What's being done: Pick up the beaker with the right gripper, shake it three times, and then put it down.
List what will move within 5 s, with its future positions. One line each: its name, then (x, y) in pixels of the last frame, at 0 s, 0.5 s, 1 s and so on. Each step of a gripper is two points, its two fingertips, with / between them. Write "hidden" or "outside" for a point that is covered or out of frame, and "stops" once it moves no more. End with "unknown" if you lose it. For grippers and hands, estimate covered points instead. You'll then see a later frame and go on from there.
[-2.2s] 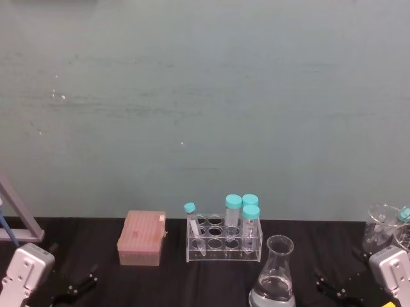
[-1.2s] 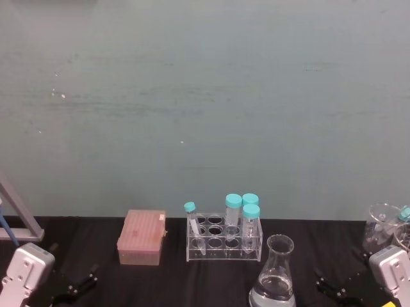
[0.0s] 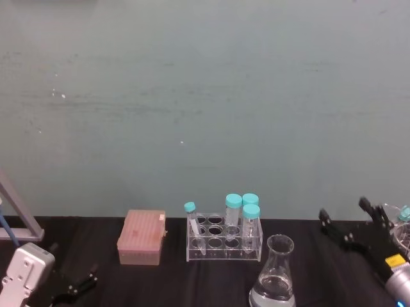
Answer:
robot's right gripper: (324, 220)/(362, 207) (292, 216)/(324, 199) (280, 255)/(309, 233) (273, 269)/(302, 249) (263, 270)/(293, 253) (254, 263)/(286, 248) (255, 260)/(288, 246) (254, 261)/(286, 247) (256, 260)/(284, 248) (263, 256)/(278, 250) (263, 256)/(278, 250)

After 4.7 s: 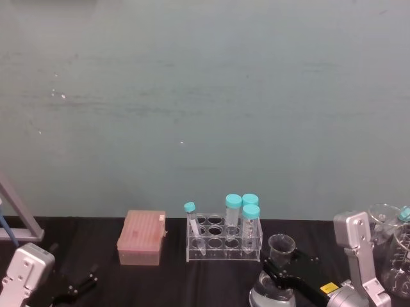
clear glass conical flask with liquid: (275, 278) (276, 276) (268, 253) (255, 245) (258, 244) (269, 241) (282, 238) (291, 237) (283, 247) (278, 253) (277, 253)
robot's right gripper: (263, 256)/(278, 250) (265, 253)/(280, 247) (261, 222)/(276, 216) (259, 203)/(269, 208) (271, 203)/(277, 215) (281, 205)/(298, 197) (275, 221)/(287, 204) (268, 218)/(283, 205) (264, 224)/(279, 216) stops

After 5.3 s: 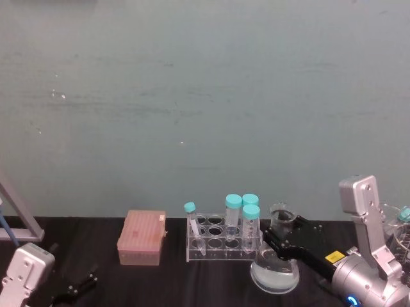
clear glass conical flask with liquid: (277, 253) (252, 255) (252, 245) (290, 248) (301, 242) (288, 245) (275, 254) (274, 256) (275, 256) (263, 257) (245, 260)
robot's right gripper: (264, 226)/(279, 218) (258, 217)/(268, 222) (268, 210)/(273, 222) (273, 221)/(288, 212) (276, 234)/(286, 217) (271, 226)/(285, 212) (260, 227)/(275, 219) (260, 230)/(275, 222) (260, 229)/(275, 221) (258, 229)/(272, 225) (254, 222)/(259, 233)

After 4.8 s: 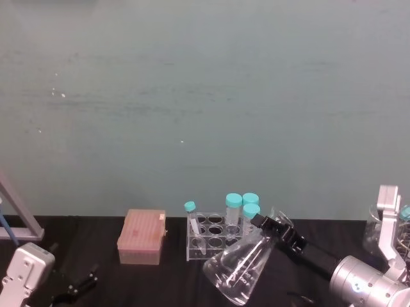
clear glass conical flask with liquid: (246, 260) (245, 261) (282, 250) (304, 242) (300, 242) (286, 246) (281, 249) (281, 249) (286, 251) (301, 254) (297, 259)
robot's right gripper: (255, 222)/(262, 231) (255, 222)/(262, 232) (272, 223)/(286, 213) (279, 235)/(289, 218) (281, 234)/(290, 217) (269, 219)/(283, 211) (269, 222)/(283, 214) (268, 222)/(283, 214) (268, 222)/(282, 214) (289, 226)/(303, 219) (286, 231)/(299, 224)

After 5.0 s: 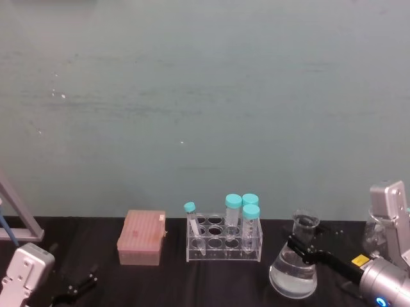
clear glass conical flask with liquid: (297, 259) (293, 268) (287, 270) (283, 272) (282, 274) (280, 275) (280, 276) (281, 277) (280, 278) (278, 278) (276, 278)
robot's right gripper: (286, 231)/(299, 224) (281, 242)/(294, 234) (275, 246)/(288, 239) (271, 247)/(284, 240) (270, 249)/(283, 242) (268, 250)/(281, 242) (269, 251)/(282, 243) (269, 252)/(282, 245) (268, 253)/(281, 246) (266, 253)/(279, 246) (263, 254)/(276, 247)

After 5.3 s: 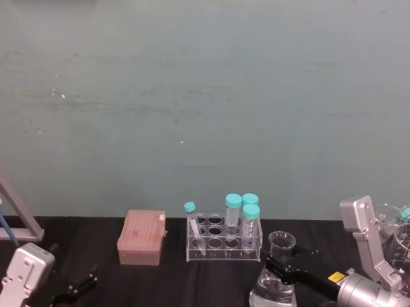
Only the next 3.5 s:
robot's right gripper: (263, 254)/(276, 247) (264, 253)/(277, 246) (263, 254)/(276, 247) (263, 254)/(276, 247) (257, 258)/(282, 244) (256, 258)/(284, 241) (265, 226)/(295, 210) (332, 205)/(371, 198)

